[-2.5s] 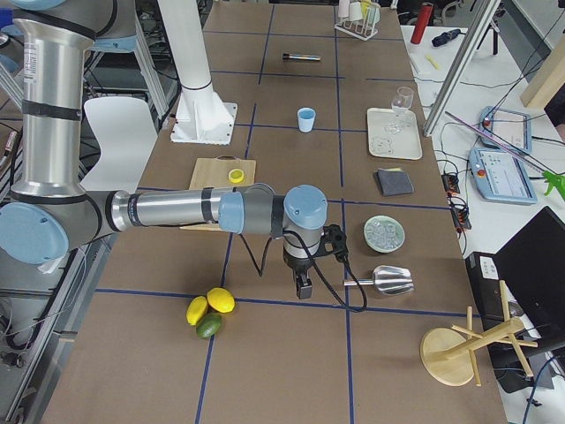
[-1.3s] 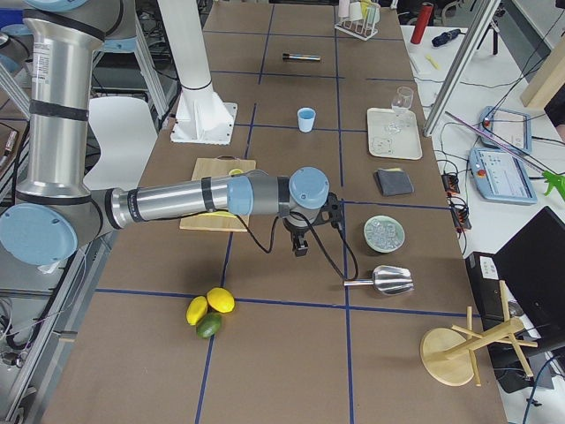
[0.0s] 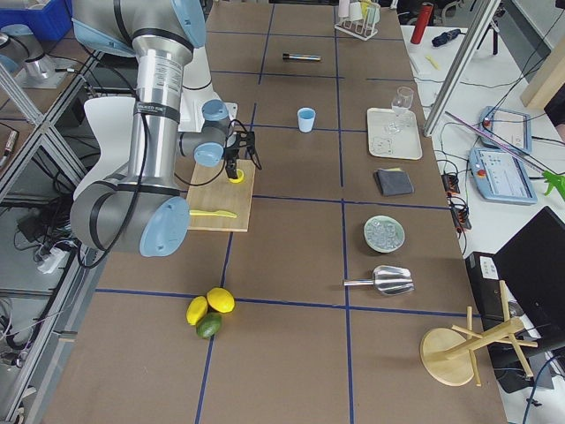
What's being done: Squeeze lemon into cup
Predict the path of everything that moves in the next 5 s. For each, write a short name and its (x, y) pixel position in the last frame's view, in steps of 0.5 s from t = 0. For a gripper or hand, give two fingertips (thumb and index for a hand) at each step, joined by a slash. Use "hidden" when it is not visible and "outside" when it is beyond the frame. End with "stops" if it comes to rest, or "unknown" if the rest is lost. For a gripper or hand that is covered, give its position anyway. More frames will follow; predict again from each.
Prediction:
lemon slice: (236, 175) (236, 175) (236, 175) (237, 175) (238, 174) (240, 174) (243, 174) (245, 173) (248, 166) (251, 156) (256, 144)
robot's right gripper: (236, 160)/(235, 178) (229, 160)/(227, 178) (232, 163)/(229, 180) (234, 166)/(231, 184) (235, 170)/(233, 186) (238, 169)/(236, 183) (243, 171)/(241, 182) (244, 172)/(243, 179) (244, 175)/(243, 178) (246, 168)/(246, 171) (254, 146)/(253, 148)

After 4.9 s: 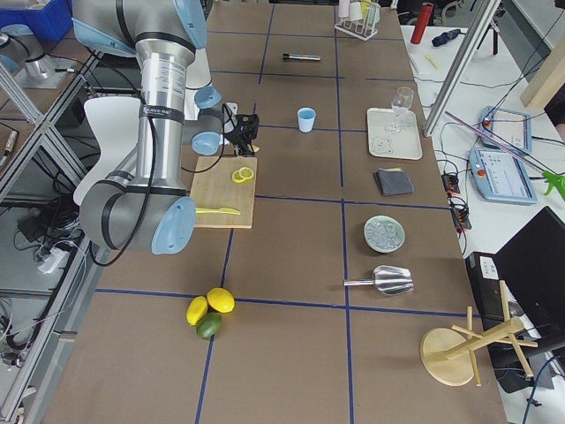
lemon slice: (252, 148) (270, 127) (288, 106) (299, 97) (303, 101) (308, 104) hidden hidden hidden hidden hidden
robot's left gripper: outside/(315, 3) outside/(315, 3) outside/(315, 3) outside/(315, 3) outside/(314, 3) outside/(312, 3) outside/(312, 3) outside/(312, 3) (316, 11)/(314, 16) (313, 33)/(313, 40) (312, 45)/(311, 52)
robot's right gripper: (251, 152)/(251, 154) (268, 118)/(267, 120) (287, 102)/(286, 104) (299, 102)/(298, 103) (302, 106)/(302, 108) (305, 109)/(304, 111) (305, 108)/(303, 113) (306, 107)/(303, 113) (307, 108)/(303, 117) (304, 126)/(301, 141) (300, 135)/(298, 154)

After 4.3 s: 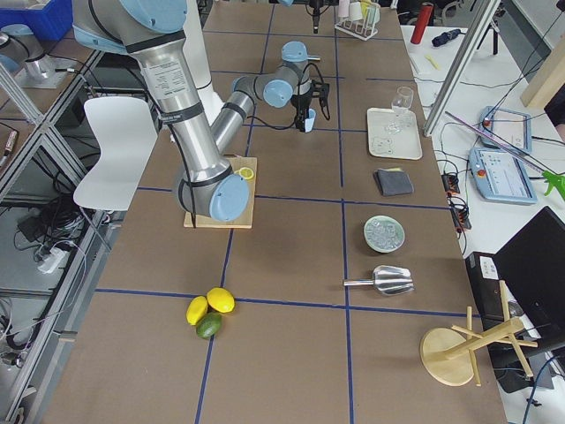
metal muddler with black tip: (301, 57) (301, 57) (301, 57) (301, 57) (301, 57) (302, 60) (302, 66) (303, 71) (310, 73) (319, 74) (315, 82)
robot's left gripper: (315, 28)/(314, 34) (312, 42)/(310, 50) (314, 47)/(313, 56) (314, 53)/(313, 61) (313, 56)/(312, 62) (314, 58)/(313, 60) (320, 59)/(318, 61) (317, 68)/(315, 71) (325, 69)/(322, 69) (335, 61)/(331, 61) (325, 68)/(322, 69)
robot's right gripper: (305, 120)/(302, 133) (301, 134)/(298, 152) (300, 136)/(298, 154) (300, 136)/(298, 154) (300, 135)/(298, 153) (300, 134)/(298, 152) (300, 134)/(298, 152) (300, 135)/(297, 154) (298, 141)/(295, 159) (299, 144)/(295, 162) (300, 145)/(296, 163)

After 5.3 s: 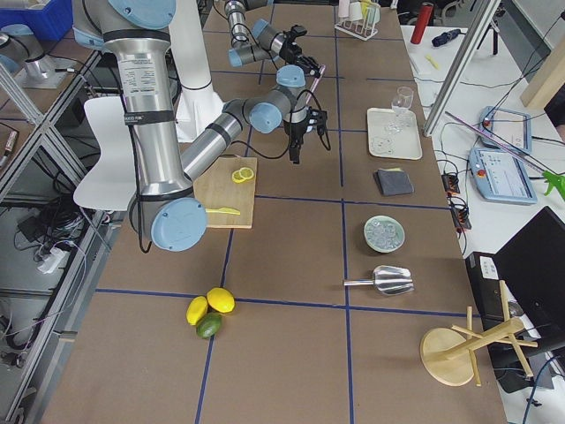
metal muddler with black tip: (313, 87) (313, 91) (315, 95) (314, 99) (313, 102) (317, 91) (321, 81) (319, 67) (316, 53) (312, 43) (306, 44)
hand on the left: outside outside outside outside (41, 314)/(59, 324) (69, 282)/(75, 292) (98, 250)/(92, 260) (104, 234)/(98, 244) (107, 221)/(102, 231) (109, 212)/(105, 223) outside
hand on the right: outside outside outside outside (43, 221)/(53, 219) (72, 230)/(79, 232) (101, 239)/(105, 244) (108, 232)/(110, 239) (110, 223)/(111, 230) (111, 216)/(111, 223) outside
robot's left gripper: (324, 73)/(321, 75) (324, 77)/(321, 79) (326, 81)/(323, 83) (325, 87)/(322, 89) (323, 89)/(320, 91) (323, 86)/(320, 88) (332, 66)/(329, 67) (334, 56)/(331, 57) (326, 55)/(323, 56) (328, 33)/(327, 34) (314, 35)/(313, 37)
robot's right gripper: (300, 145)/(296, 163) (300, 145)/(296, 163) (300, 145)/(296, 163) (300, 144)/(296, 162) (301, 143)/(297, 162) (301, 143)/(297, 161) (302, 141)/(298, 160) (302, 141)/(298, 159) (305, 142)/(301, 161) (308, 155)/(305, 174) (304, 171)/(302, 192)

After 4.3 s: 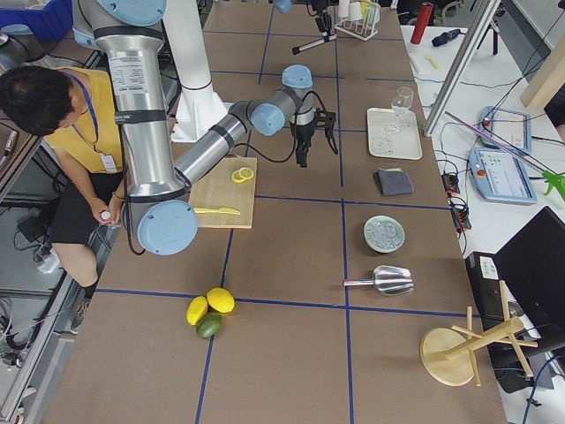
metal muddler with black tip: (314, 43) (308, 44) (302, 44) (299, 46) (300, 49) (302, 53) (300, 56) stops
robot's left gripper: (329, 39)/(328, 40) (318, 32)/(318, 34) (309, 39)/(309, 41) (313, 46)/(312, 49) (315, 48)/(314, 51) (315, 51)/(314, 54) (311, 57)/(310, 60) (311, 58)/(310, 62) (312, 51)/(310, 61) (315, 31)/(311, 39) (319, 1)/(313, 8)
robot's right gripper: (308, 148)/(304, 168) (305, 167)/(304, 188) (302, 174)/(301, 195) (302, 175)/(300, 196) (302, 176)/(300, 196) (302, 176)/(300, 197) (302, 176)/(300, 197) (302, 176)/(300, 197) (302, 175)/(300, 196) (304, 184)/(304, 206) (307, 227)/(310, 254)

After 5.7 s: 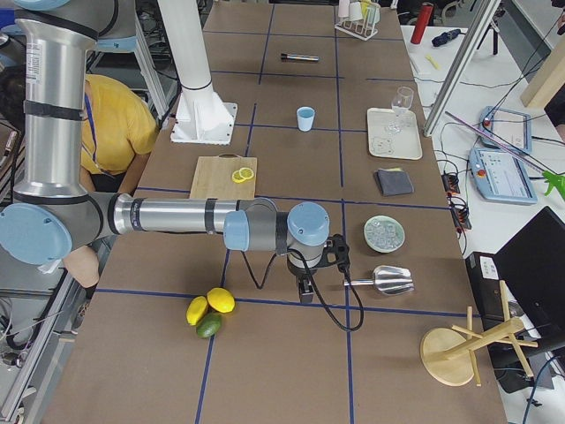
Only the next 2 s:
robot's left gripper: outside outside outside/(299, 3) outside/(302, 3) outside

